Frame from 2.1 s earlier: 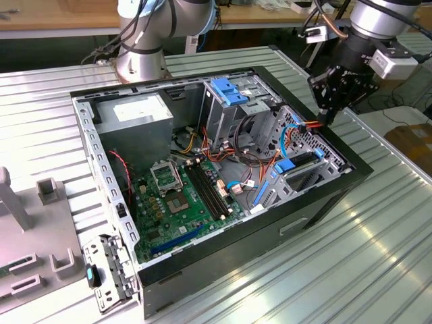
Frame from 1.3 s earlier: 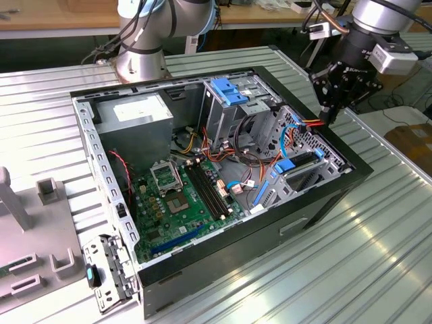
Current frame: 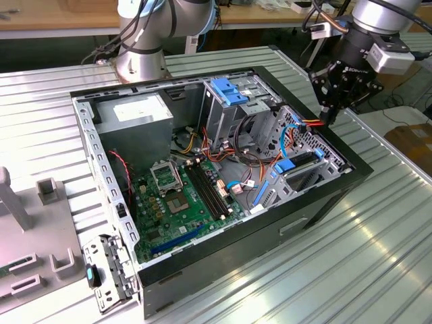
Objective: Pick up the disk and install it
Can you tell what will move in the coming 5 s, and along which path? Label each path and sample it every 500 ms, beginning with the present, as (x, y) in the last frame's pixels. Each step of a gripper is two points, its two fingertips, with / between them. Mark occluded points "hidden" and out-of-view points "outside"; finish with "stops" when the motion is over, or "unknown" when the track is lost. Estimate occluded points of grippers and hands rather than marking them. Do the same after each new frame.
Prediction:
SATA power connector: (325, 123) (325, 123) (324, 124) (323, 125) (322, 125) (322, 126) (322, 126) (322, 126) (321, 126) (319, 128) (317, 129)
gripper: (325, 118)/(328, 119) (325, 119)/(328, 119) (323, 119)/(327, 120) (322, 120)/(325, 120) (321, 120)/(325, 121) (321, 120)/(325, 121) (321, 120)/(324, 121) (320, 120)/(324, 121) (320, 121)/(324, 122) (318, 122)/(322, 123) (316, 124)/(320, 125)

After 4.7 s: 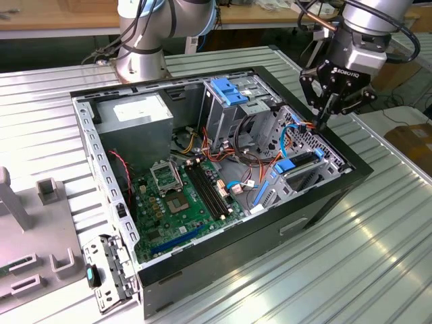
SATA power connector: (318, 128) (316, 130) (315, 130) (315, 130) (315, 130) (314, 130) (313, 131) (313, 131) stops

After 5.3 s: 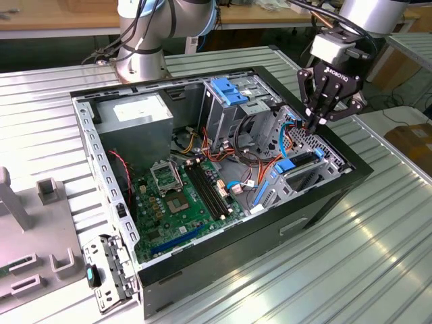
SATA power connector: (309, 132) (309, 132) (309, 132) (309, 134) (309, 135) (308, 137) (308, 140) (308, 144) (308, 148) stops
gripper: (311, 127)/(315, 129) (311, 127)/(315, 129) (311, 127)/(315, 129) (311, 127)/(314, 129) (313, 130)/(316, 132) (311, 132)/(314, 134) (312, 135)/(315, 138) (312, 138)/(315, 141) (312, 144)/(315, 146) stops

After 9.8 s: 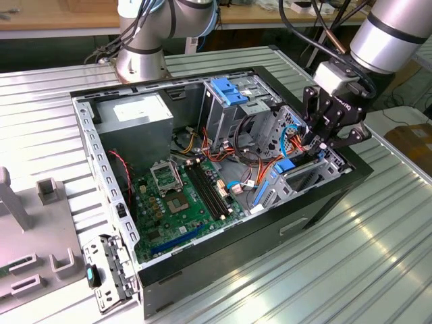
gripper: (308, 143)/(315, 151) (310, 145)/(313, 148) (311, 147)/(312, 147) (311, 146)/(312, 147) (311, 146)/(312, 147) (312, 146)/(312, 146) (316, 140)/(317, 140) (317, 131)/(317, 131) (314, 124)/(315, 124) (309, 122)/(310, 123) (306, 121)/(308, 123)

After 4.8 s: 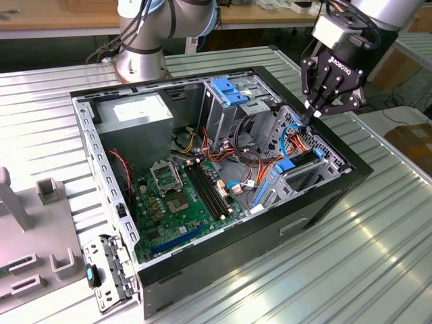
gripper: (308, 121)/(308, 122) (304, 123)/(308, 127) (302, 125)/(307, 130) (303, 127)/(306, 129) (306, 132)/(308, 134) (305, 141)/(308, 143) (307, 144)/(309, 146) (307, 145)/(309, 147) stops

